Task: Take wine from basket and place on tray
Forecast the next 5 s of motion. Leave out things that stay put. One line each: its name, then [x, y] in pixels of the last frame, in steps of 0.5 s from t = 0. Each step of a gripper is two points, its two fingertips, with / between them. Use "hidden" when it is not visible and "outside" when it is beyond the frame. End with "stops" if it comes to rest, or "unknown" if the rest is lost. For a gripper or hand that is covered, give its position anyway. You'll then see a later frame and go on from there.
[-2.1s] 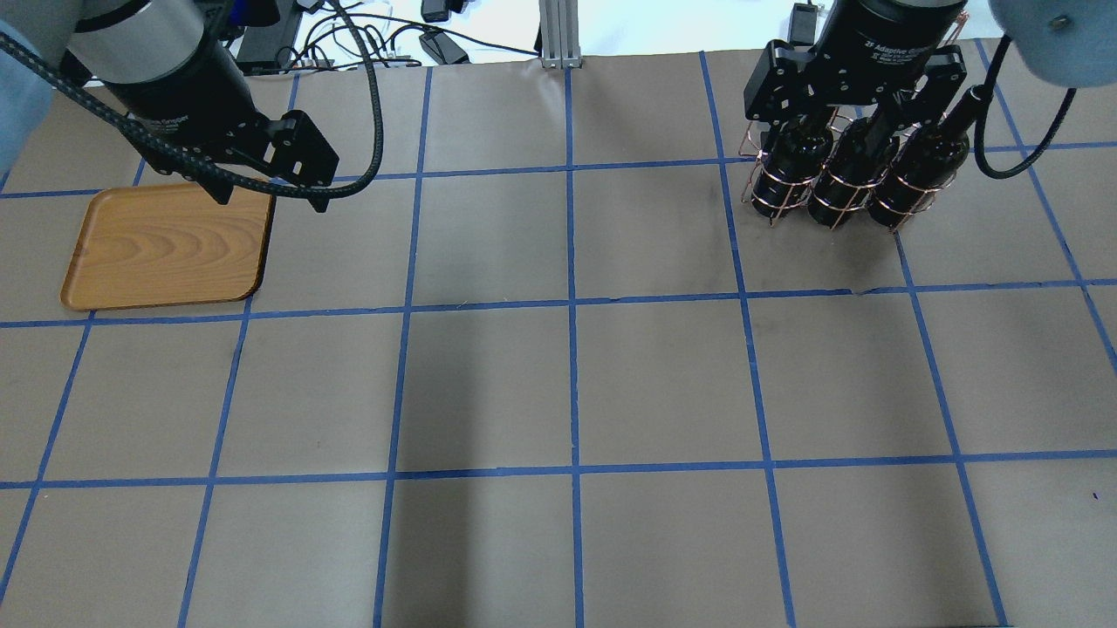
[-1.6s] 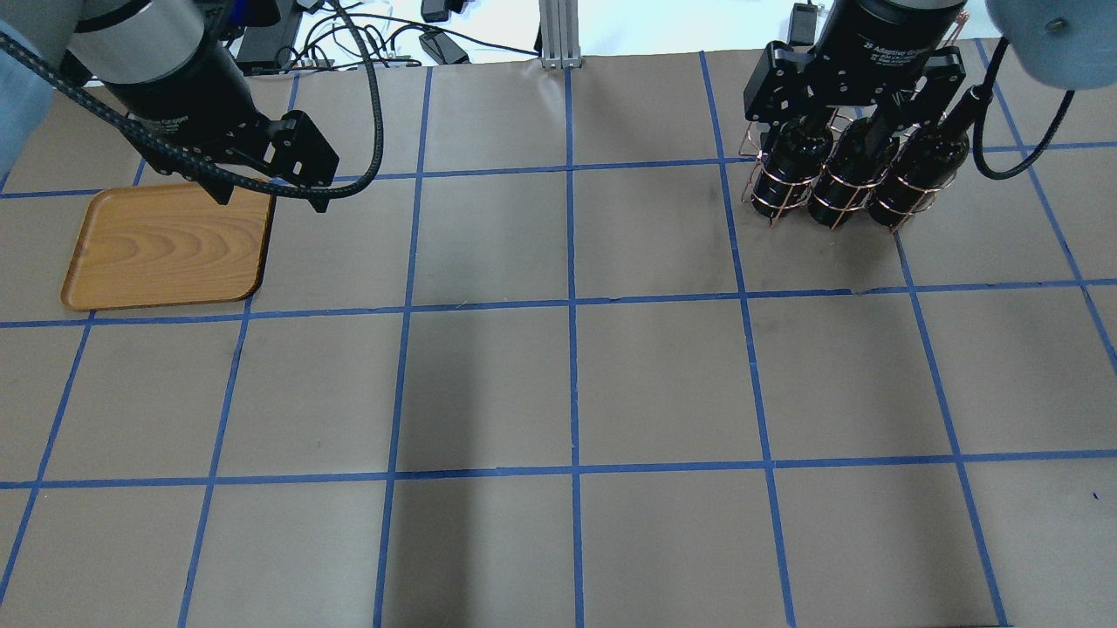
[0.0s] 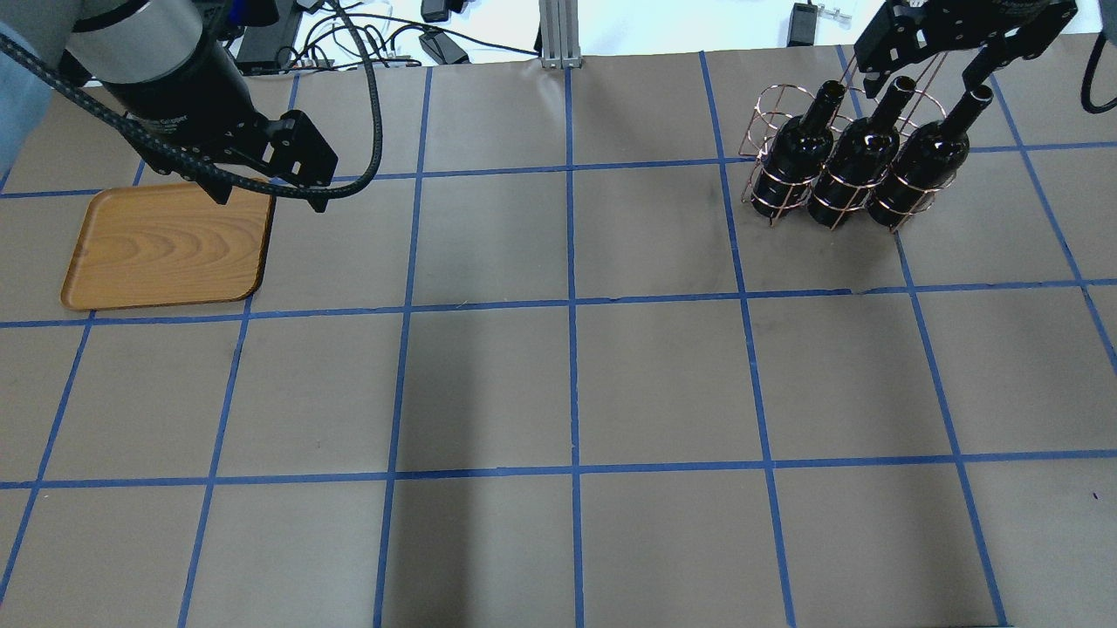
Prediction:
dark wine bottle: [859, 161] [859, 161] [859, 161] [859, 161] [859, 161] [860, 157] [869, 138] [891, 121] [916, 126] [878, 145] [775, 170]
robot's right gripper: [876, 87]/[969, 81] [891, 92]/[967, 83] [880, 99]/[938, 92] [874, 107]/[923, 101] [880, 112]/[914, 108] [886, 108]/[912, 106] [899, 84]/[926, 80] [930, 66]/[961, 62] [964, 60]/[999, 55] [921, 79]/[957, 76] [797, 104]/[831, 105]

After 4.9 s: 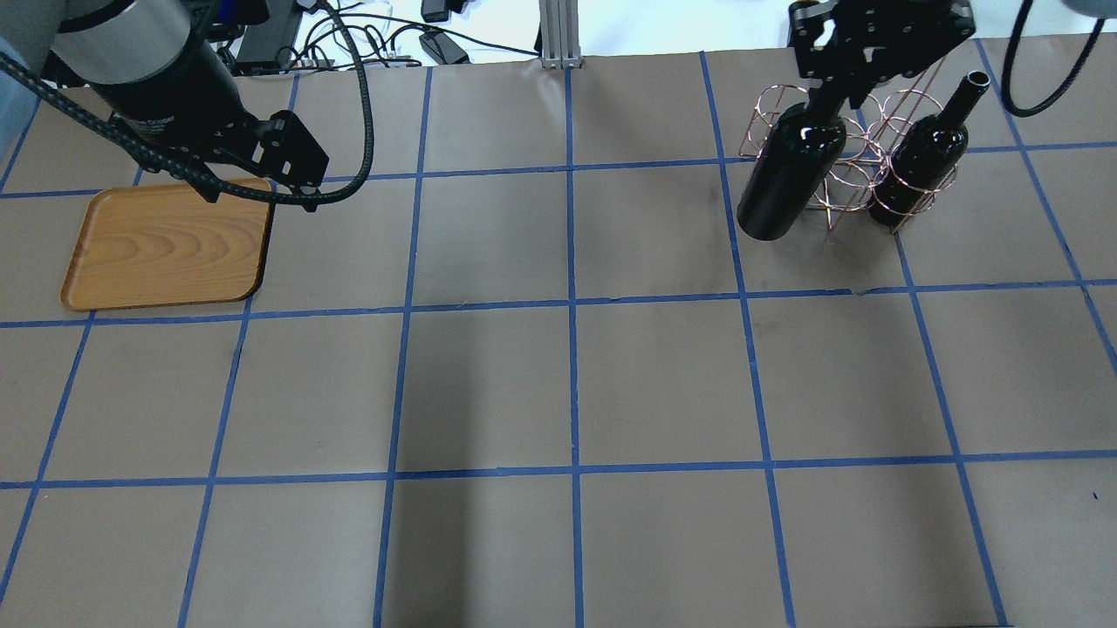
dark wine bottle: [792, 164] [672, 206] [587, 263] [552, 309] [536, 337] stops
robot's left gripper: [220, 195]/[311, 202] [216, 191]/[307, 199] [212, 186]/[304, 194] [179, 182]/[272, 188] [170, 182]/[264, 188] [170, 184]/[264, 190] [172, 186]/[266, 191] [221, 205]/[315, 199] [374, 247]/[465, 242] [471, 284]/[553, 282] [494, 298]/[570, 297]
robot's right gripper: [817, 100]/[851, 100] [675, 148]/[706, 151] [579, 219]/[609, 224] [540, 269]/[568, 274] [525, 295]/[553, 299] [520, 302]/[550, 308] [496, 260]/[578, 272] [603, 165]/[692, 163] [707, 150]/[800, 143] [718, 175]/[811, 166] [722, 179]/[817, 170]

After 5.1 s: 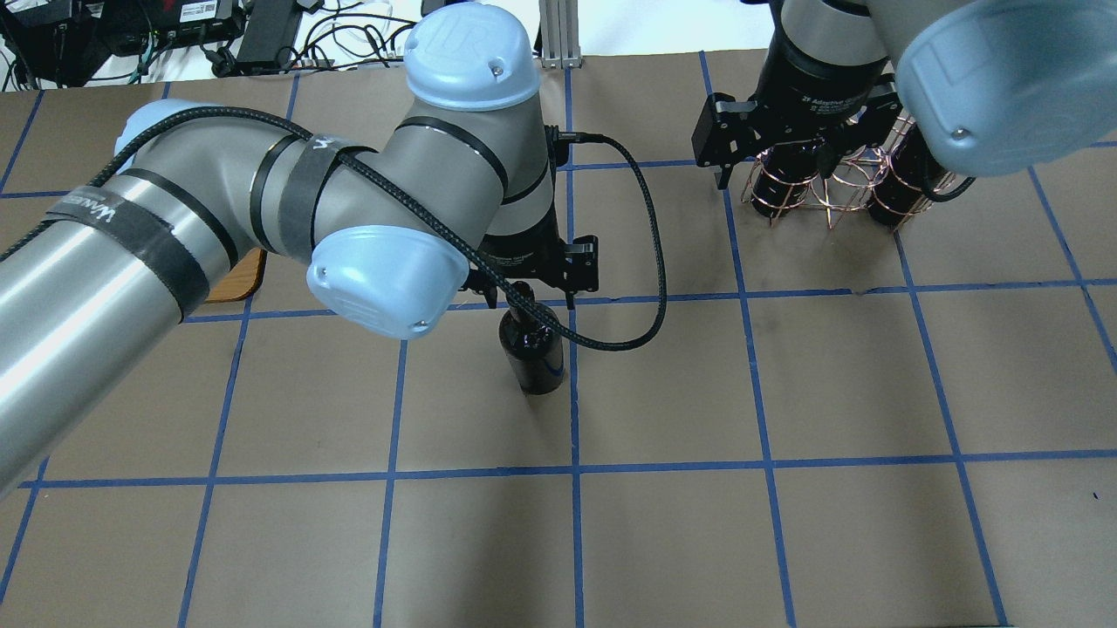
dark wine bottle: [531, 342] [531, 342] [518, 333] [449, 296] [326, 238] [202, 222] [141, 207] stops
robot's left gripper: [494, 299]/[569, 298] [501, 304]/[553, 305] [507, 303]/[535, 305] [435, 255]/[465, 257] [277, 188]/[307, 189] [117, 167]/[146, 168] [61, 149]/[88, 152] [62, 148]/[86, 150] [64, 153]/[87, 153] stops
robot's right gripper: [723, 180]/[817, 171] [721, 196]/[814, 187] [724, 197]/[818, 189] [730, 205]/[826, 197] [729, 209]/[825, 202] [728, 205]/[824, 198] [727, 204]/[824, 197] [721, 202]/[817, 196] [723, 204]/[820, 197] [727, 207]/[824, 197] [729, 215]/[826, 202]

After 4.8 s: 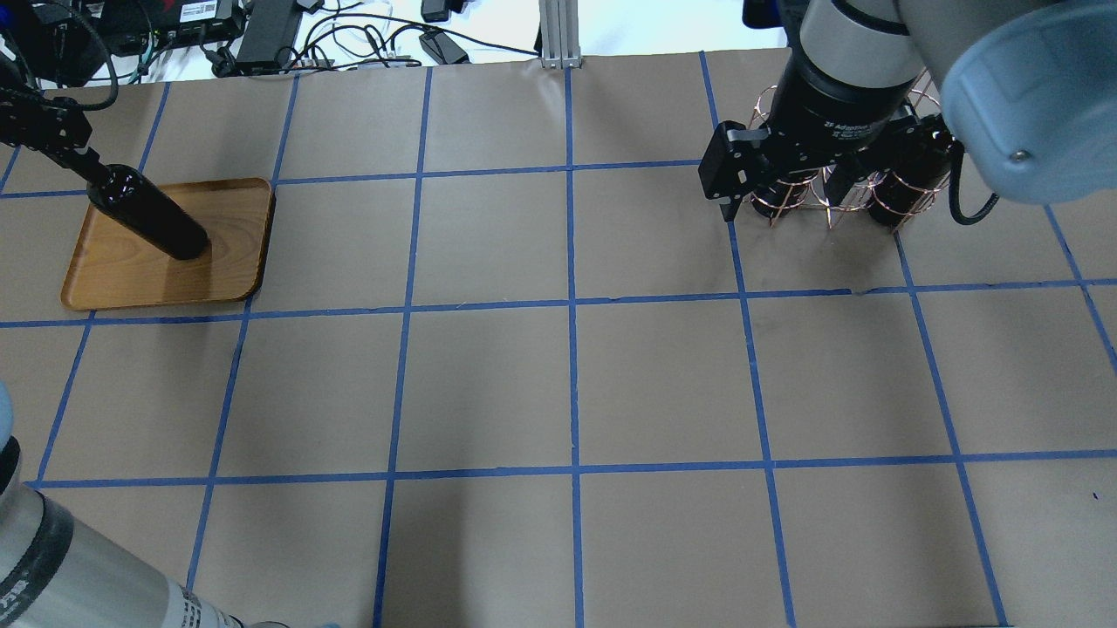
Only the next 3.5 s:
robot's left gripper: [64, 160]/[87, 160] [61, 161]/[88, 161] [22, 144]/[78, 145] [94, 131]/[158, 129] [214, 155]/[294, 148] [270, 167]/[362, 166] [270, 165]/[362, 165] [266, 184]/[360, 183]

